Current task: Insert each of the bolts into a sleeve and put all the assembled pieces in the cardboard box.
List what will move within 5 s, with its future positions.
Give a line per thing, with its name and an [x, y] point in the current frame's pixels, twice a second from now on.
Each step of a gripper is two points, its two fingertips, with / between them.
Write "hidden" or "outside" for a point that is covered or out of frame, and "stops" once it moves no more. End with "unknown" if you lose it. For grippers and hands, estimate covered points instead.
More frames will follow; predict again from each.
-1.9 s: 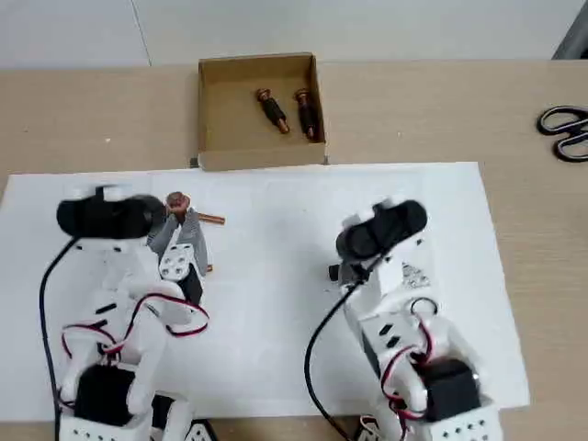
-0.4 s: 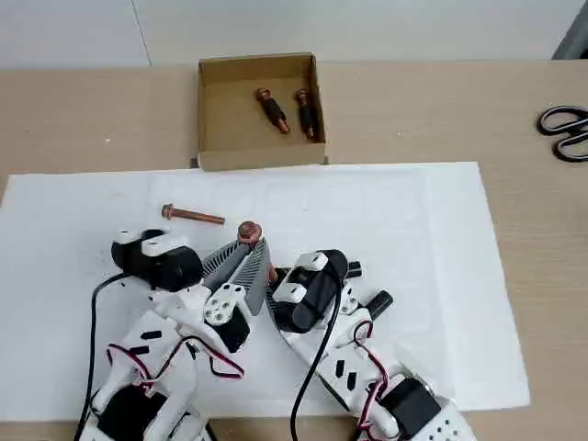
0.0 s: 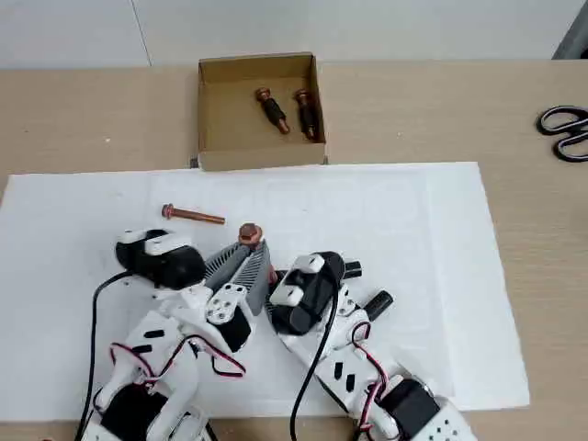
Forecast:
copper bolt: [261, 255] [261, 253] [268, 280] [266, 285] [275, 290] [275, 289] [279, 288] [283, 287] [287, 286] [332, 258] [342, 210]
black sleeve: [279, 281] [276, 284] [273, 285] [270, 289] [274, 290] [274, 289] [278, 288] [282, 288] [286, 287] [332, 259] [342, 211]
left gripper: [242, 243]/[264, 241] [243, 242]/[264, 240] [253, 267]/[274, 269] [250, 271]/[272, 271] [257, 271]/[282, 279] [257, 268]/[284, 278] [227, 252]/[247, 259] [196, 236]/[209, 239] [165, 220]/[172, 220] [149, 238]/[157, 238] [150, 232]/[157, 231]
right gripper: [270, 289]/[287, 275] [267, 290]/[284, 277] [266, 289]/[283, 272] [264, 291]/[280, 274] [266, 291]/[283, 274] [266, 290]/[283, 273] [270, 289]/[287, 273] [273, 288]/[290, 274] [277, 288]/[294, 275] [322, 260]/[340, 251] [331, 216]/[351, 209]

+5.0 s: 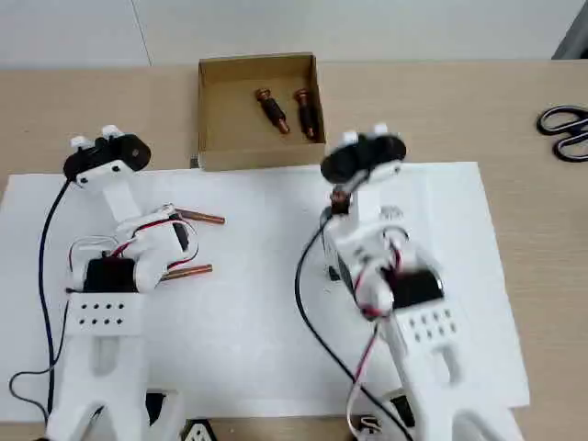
copper bolt: [342, 210] [317, 134] [302, 90] [293, 104] [292, 110] [293, 119] stops
black sleeve: [342, 211] hidden hidden hidden hidden hidden [294, 130] stops
left gripper: [150, 232]/[157, 231] [155, 240]/[163, 239] [157, 243]/[164, 243] stops
right gripper: [331, 216]/[351, 209] [308, 141]/[327, 133] [293, 97]/[312, 91] [284, 112]/[303, 106] [282, 116]/[303, 109] [283, 119]/[308, 109] [287, 127]/[313, 113] [306, 143]/[324, 127] [326, 191]/[337, 174] [349, 241]/[354, 219] [356, 262]/[356, 237]

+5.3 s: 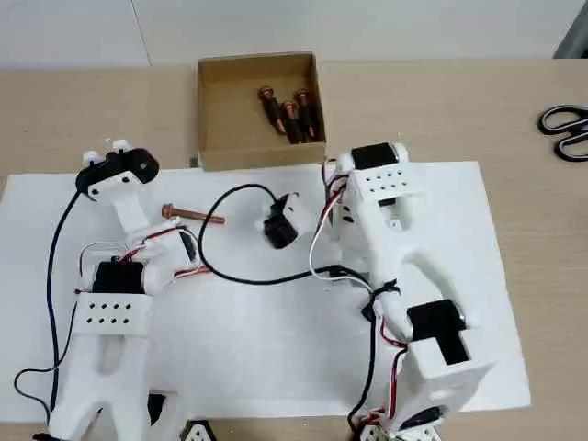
black sleeve: [345, 271] [345, 271] [345, 271] [345, 271] [345, 268] [344, 263] hidden [370, 239] [412, 247] [420, 253] [417, 259]
left gripper: [158, 246]/[165, 245] [158, 246]/[165, 245] [155, 245]/[162, 244] [152, 242]/[160, 241] [151, 241]/[158, 240] [151, 241]/[158, 240] [151, 242]/[158, 241] [148, 246]/[156, 244] [141, 240]/[148, 236] [142, 221]/[150, 216] [156, 217]/[165, 212]
right gripper: [352, 268]/[351, 242] [347, 271]/[343, 245] [346, 276]/[342, 249] [346, 279]/[342, 254] [346, 276]/[342, 255] [344, 265]/[341, 247] [345, 251]/[343, 233] [369, 247]/[372, 230] [409, 254]/[415, 238] [417, 260]/[424, 244] [413, 266]/[421, 250]

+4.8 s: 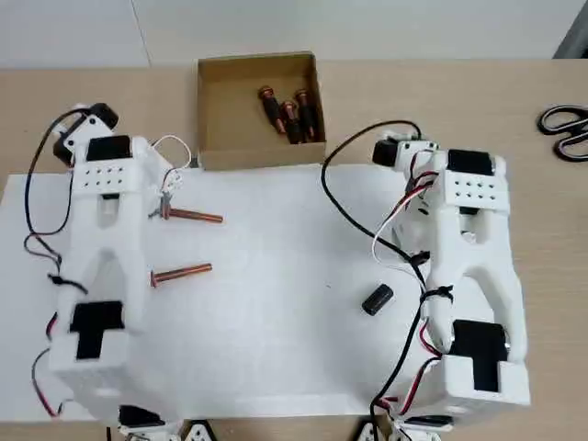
left gripper: [150, 217]/[159, 211] [164, 218]/[173, 212] [170, 218]/[179, 211] [168, 218]/[179, 208] [174, 220]/[192, 203] [169, 190]/[187, 175] [169, 214]/[179, 209] [168, 228]/[181, 221] [172, 234]/[192, 218] [169, 232]/[188, 216] [161, 228]/[179, 212]

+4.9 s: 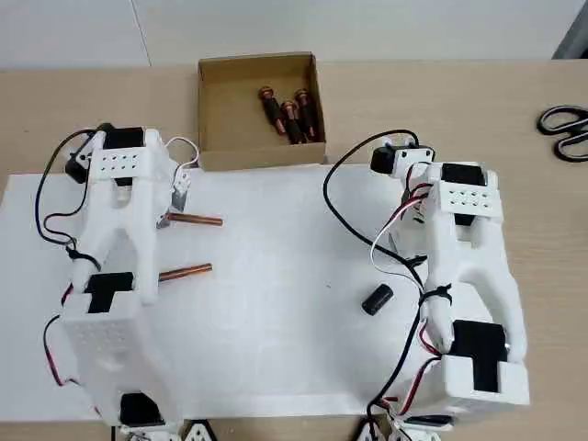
copper bolt: [191, 219] [191, 220] [188, 229] [194, 233] [187, 205] [168, 185] [158, 184] [164, 194] [173, 208] [203, 232] [217, 241]
black sleeve: [415, 260] [414, 267] [414, 268] [410, 266] hidden hidden hidden hidden hidden hidden [281, 263]
left gripper: [161, 227]/[179, 211] [163, 232]/[177, 213] [170, 228]/[180, 218] [177, 231]/[187, 221] [170, 198]/[181, 188] [154, 172]/[168, 165] [146, 168]/[161, 164] [150, 177]/[166, 172] [156, 193]/[175, 187] [182, 218]/[204, 212] [193, 225]/[216, 220]
right gripper: [412, 267]/[419, 251] [411, 274]/[418, 257] [411, 276]/[418, 259] [405, 273]/[413, 257] [393, 263]/[404, 249] [392, 269]/[405, 256] [383, 266]/[399, 256] [357, 259]/[375, 250] [325, 258]/[343, 249] [292, 258]/[310, 247] [273, 272]/[291, 259]

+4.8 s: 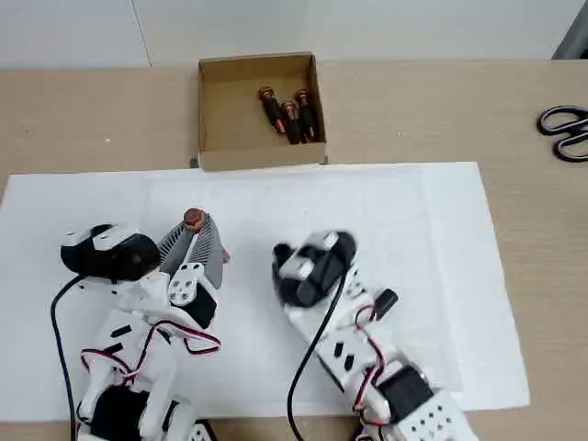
copper bolt: [210, 238] [228, 245] [243, 250] [247, 256] [250, 257] [251, 256] [256, 267] [262, 284] [264, 285] [264, 283] [270, 280]
black sleeve: [285, 257] [276, 271] [269, 281] [270, 282] [270, 282] [269, 283] [267, 285] [265, 288] [265, 288] [267, 287] [272, 283]
left gripper: [186, 223]/[209, 218] [204, 229]/[228, 223] [220, 233]/[243, 228] [224, 239]/[247, 234] [229, 239]/[252, 234] [231, 238]/[254, 233] [237, 250]/[260, 247] [247, 269]/[269, 269] [249, 270]/[271, 270] [248, 267]/[271, 267] [253, 261]/[276, 265]
right gripper: [277, 266]/[295, 255] [268, 279]/[286, 266] [261, 289]/[278, 276] [261, 289]/[279, 276] [262, 289]/[279, 276] [261, 290]/[278, 276] [259, 291]/[276, 277] [258, 293]/[274, 279] [257, 292]/[275, 279] [259, 291]/[277, 276] [264, 287]/[282, 272]

